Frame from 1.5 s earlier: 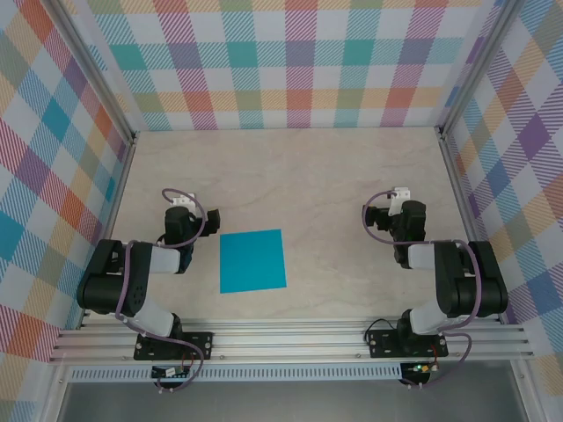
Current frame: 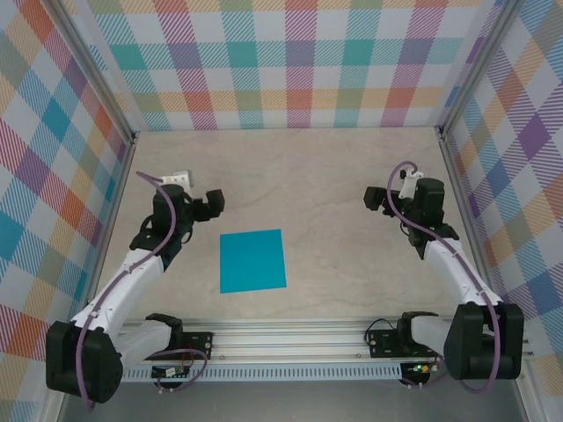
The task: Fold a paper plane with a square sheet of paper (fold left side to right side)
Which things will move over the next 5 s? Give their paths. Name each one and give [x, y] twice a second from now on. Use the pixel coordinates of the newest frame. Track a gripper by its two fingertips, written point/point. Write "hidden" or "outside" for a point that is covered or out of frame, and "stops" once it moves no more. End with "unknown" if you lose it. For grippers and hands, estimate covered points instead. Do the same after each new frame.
blue paper sheet: [252, 261] [254, 260] [255, 258] [265, 244] [274, 226] [274, 226] [274, 226] [274, 226] [274, 226] [273, 225] [293, 190]
robot's left gripper: [186, 197]/[217, 193] [231, 264]/[261, 270] [244, 259]/[273, 266] [257, 241]/[285, 248] [269, 221]/[297, 227] [255, 220]/[280, 218] [257, 230]/[278, 227] [258, 231]/[276, 227] [257, 232]/[274, 229] [240, 216]/[261, 210] [230, 199]/[251, 194]
robot's right gripper: [370, 190]/[397, 193] [367, 201]/[394, 208] [367, 203]/[394, 210] [367, 203]/[393, 210] [365, 199]/[390, 210] [318, 196]/[343, 204] [294, 204]/[319, 209] [288, 208]/[311, 211] [279, 215]/[296, 217] [281, 219]/[287, 220] [298, 187]/[301, 188]

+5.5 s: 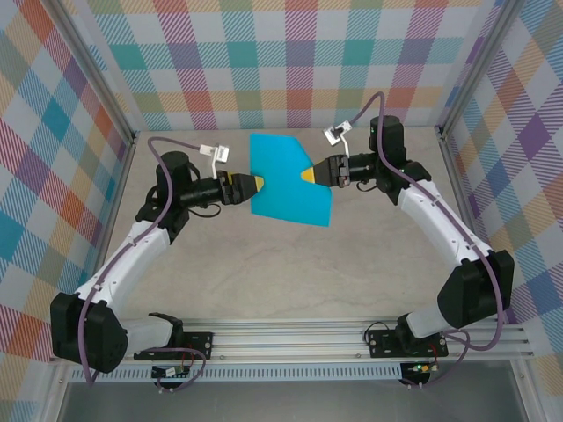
blue paper sheet: [289, 180] [287, 197] [284, 215] [286, 221] [288, 224] [291, 228] [293, 227] stops
robot's left gripper: [251, 178]/[263, 181] [266, 182]/[266, 182] [264, 217]/[264, 217] [265, 229]/[265, 229] [264, 228]/[269, 226] [278, 224]/[288, 218] [286, 228]/[295, 222] [286, 227]/[295, 222] [286, 226]/[295, 221] [276, 226]/[289, 220] [277, 226]/[289, 222]
robot's right gripper: [301, 177]/[301, 176] [300, 176]/[300, 175] [307, 182]/[324, 184] [301, 205]/[311, 210] [298, 219]/[307, 224] [299, 220]/[307, 225] [300, 217]/[308, 222] [302, 207]/[309, 212] [296, 217]/[299, 220] [302, 219]/[302, 219] [307, 222]/[307, 222]

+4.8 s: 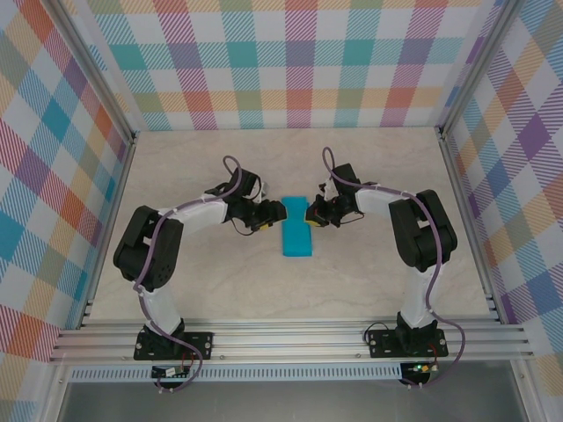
robot's right gripper: [305, 221]/[305, 221] [307, 221]/[307, 221] [308, 219]/[316, 222] [321, 216]/[330, 220] [321, 216]/[330, 220] [317, 218]/[322, 220] [316, 218]/[322, 220] [316, 218]/[321, 220] [316, 218]/[321, 220] [313, 220]/[318, 222] [305, 224]/[308, 225]

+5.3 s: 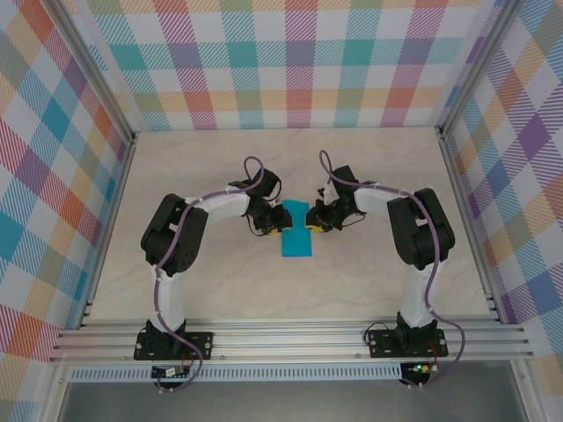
robot's left gripper: [281, 231]/[289, 228] [280, 231]/[289, 228] [272, 225]/[285, 222] [288, 219]/[297, 216] [287, 227]/[294, 224] [282, 231]/[290, 229] [275, 229]/[282, 227] [290, 225]/[296, 223] [285, 226]/[291, 224] [275, 220]/[281, 218] [290, 218]/[296, 216]

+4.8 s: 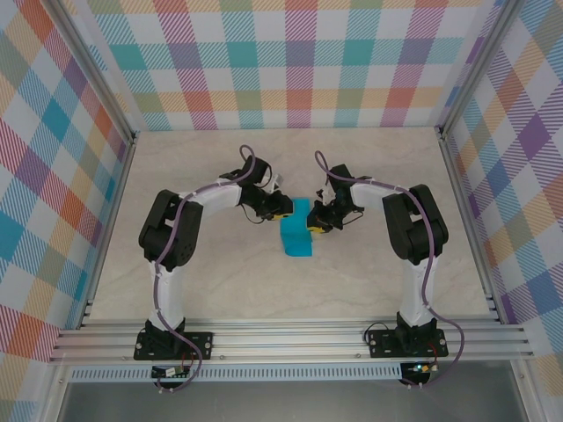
robot's left gripper: [287, 215]/[293, 213] [288, 220]/[293, 218] [278, 214]/[284, 212] [284, 210]/[289, 208] [283, 209]/[288, 207] [282, 206]/[287, 203] [271, 196]/[278, 194] [294, 212]/[300, 210] [293, 220]/[299, 218] stops
robot's right gripper: [307, 230]/[309, 231] [307, 230]/[309, 231] [307, 230]/[309, 231] [307, 230]/[309, 231] [308, 230]/[310, 231] [307, 230]/[309, 231] [307, 230]/[309, 231] [307, 230]/[309, 231] [307, 229]/[309, 230] [304, 204]/[306, 205] [304, 211]/[305, 211]

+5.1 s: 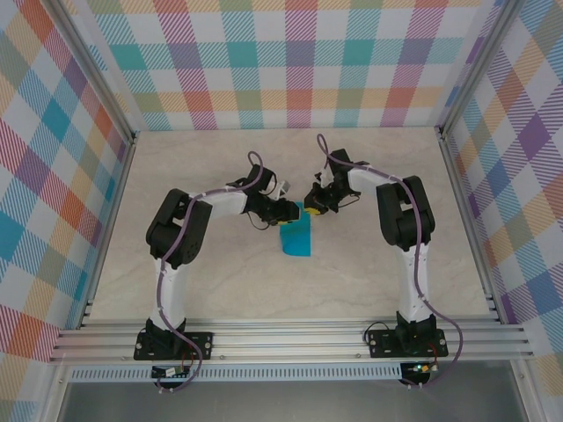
robot's left gripper: [292, 221]/[299, 218] [288, 224]/[296, 222] [290, 233]/[298, 231] [288, 240]/[296, 239] [290, 253]/[298, 253] [293, 261]/[301, 262] [293, 260]/[301, 261] [274, 232]/[286, 231] [286, 221]/[296, 221] stops
robot's right gripper: [304, 211]/[305, 211] [305, 211]/[306, 212] [305, 211]/[306, 212] [305, 212]/[306, 213] [304, 213]/[306, 213] [304, 213]/[306, 214] [302, 209]/[306, 212] [309, 211]/[321, 216] [316, 229]/[328, 234] [312, 228]/[324, 233] [309, 231]/[319, 237]

